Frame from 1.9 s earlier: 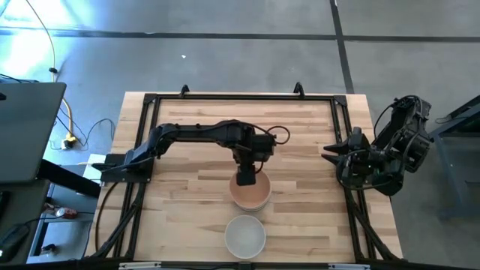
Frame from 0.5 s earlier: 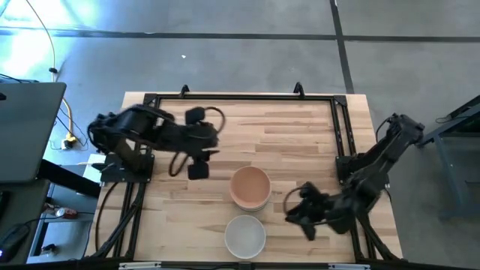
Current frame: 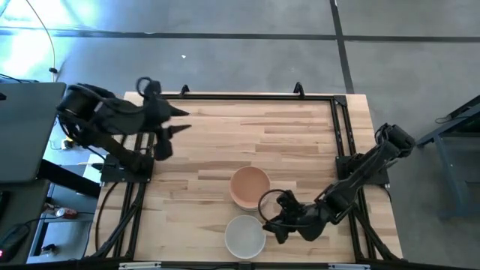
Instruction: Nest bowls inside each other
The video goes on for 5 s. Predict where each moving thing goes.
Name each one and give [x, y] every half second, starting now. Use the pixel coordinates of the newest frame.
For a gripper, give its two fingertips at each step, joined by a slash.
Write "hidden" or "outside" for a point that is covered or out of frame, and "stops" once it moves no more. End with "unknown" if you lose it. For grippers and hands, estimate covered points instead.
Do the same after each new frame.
white bowl: [245, 237] [245, 237] [245, 237] [245, 237] [245, 237] [245, 237] [244, 240] [243, 243] [246, 246] [252, 244] [253, 228]
robot's left gripper: [190, 116]/[192, 126] [182, 111]/[185, 121] [182, 111]/[185, 121] [182, 111]/[184, 121] [180, 110]/[182, 120] [180, 113]/[181, 123] [180, 114]/[181, 124] [180, 114]/[181, 125] [180, 114]/[181, 125] [180, 116]/[181, 127] [180, 118]/[181, 129]
robot's right gripper: [263, 228]/[266, 225] [267, 227]/[271, 225] [260, 240]/[265, 238] [263, 235]/[268, 233] [260, 240]/[265, 238] [263, 236]/[268, 235] [256, 243]/[262, 241] [260, 241]/[261, 241] [262, 243]/[262, 243] [272, 237]/[272, 237] [278, 222]/[278, 222]

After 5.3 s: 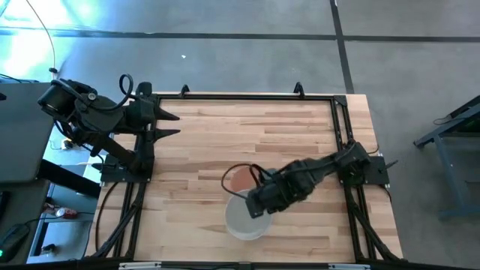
white bowl: [248, 215] [241, 196] [239, 186] [244, 186] [250, 187] [252, 187] [251, 189] stops
robot's right gripper: [270, 209]/[270, 209] [262, 190]/[262, 190] [259, 181]/[259, 181] [280, 180]/[280, 180] [273, 180]/[273, 180] [273, 184]/[273, 184] [270, 187]/[270, 187] [270, 186]/[270, 186] [265, 185]/[271, 184] [263, 178]/[270, 175] [254, 160]/[259, 157]

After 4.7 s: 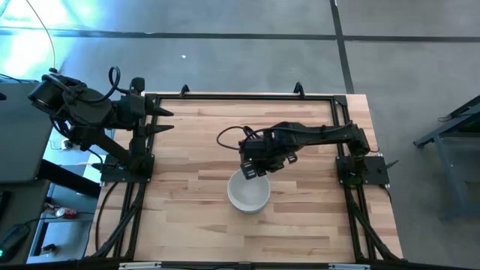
robot's left gripper: [174, 116]/[175, 126] [183, 118]/[184, 129] [200, 123]/[202, 134] [204, 130]/[206, 143] [187, 123]/[190, 137] [167, 90]/[167, 105] [165, 68]/[165, 82] [174, 76]/[172, 89] [153, 71]/[153, 82] [128, 74]/[130, 83] [135, 74]/[138, 83]
robot's right gripper: [261, 173]/[267, 171] [258, 151]/[263, 147] [281, 130]/[285, 124] [303, 136]/[307, 128] [334, 112]/[339, 103] [350, 94]/[354, 86] [366, 87]/[366, 80] [369, 98]/[368, 90] [368, 92]/[368, 86] [376, 76]/[379, 70] [386, 76]/[391, 72]

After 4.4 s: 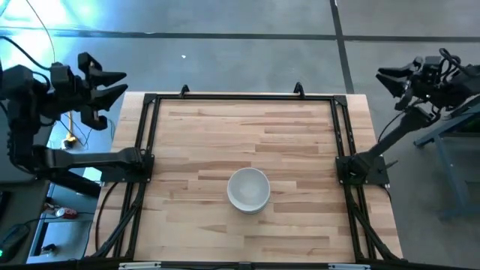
robot's left gripper: [129, 73]/[131, 83] [133, 74]/[136, 83] [142, 81]/[143, 90] [155, 108]/[153, 116] [175, 133]/[173, 139] [179, 149]/[176, 155] [184, 164]/[180, 169] [187, 170]/[183, 174] [187, 161]/[185, 166] [190, 150]/[189, 156] [190, 152]/[190, 157]
robot's right gripper: [374, 77]/[376, 72] [386, 74]/[390, 70] [379, 107]/[379, 101] [375, 127]/[373, 121] [359, 139]/[357, 132] [349, 139]/[347, 133] [349, 138]/[347, 132] [338, 143]/[336, 137] [326, 156]/[324, 150] stops

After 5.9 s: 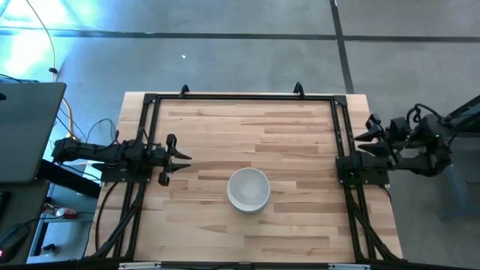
robot's left gripper: [192, 160]/[191, 165] [188, 165]/[186, 171] [189, 157]/[188, 163] [188, 157]/[187, 162] [186, 153]/[185, 158] [187, 152]/[186, 157] [187, 152]/[186, 157] [187, 153]/[185, 158] [188, 154]/[187, 160] [189, 156]/[188, 161] [188, 161]/[186, 167]
robot's right gripper: [356, 147]/[353, 140] [358, 146]/[355, 140] [358, 146]/[355, 140] [352, 151]/[350, 145] [341, 143]/[341, 136] [329, 141]/[328, 134] [316, 146]/[315, 139] [308, 153]/[307, 146] [303, 157]/[302, 151] [300, 157]/[300, 151] [301, 162]/[300, 156]

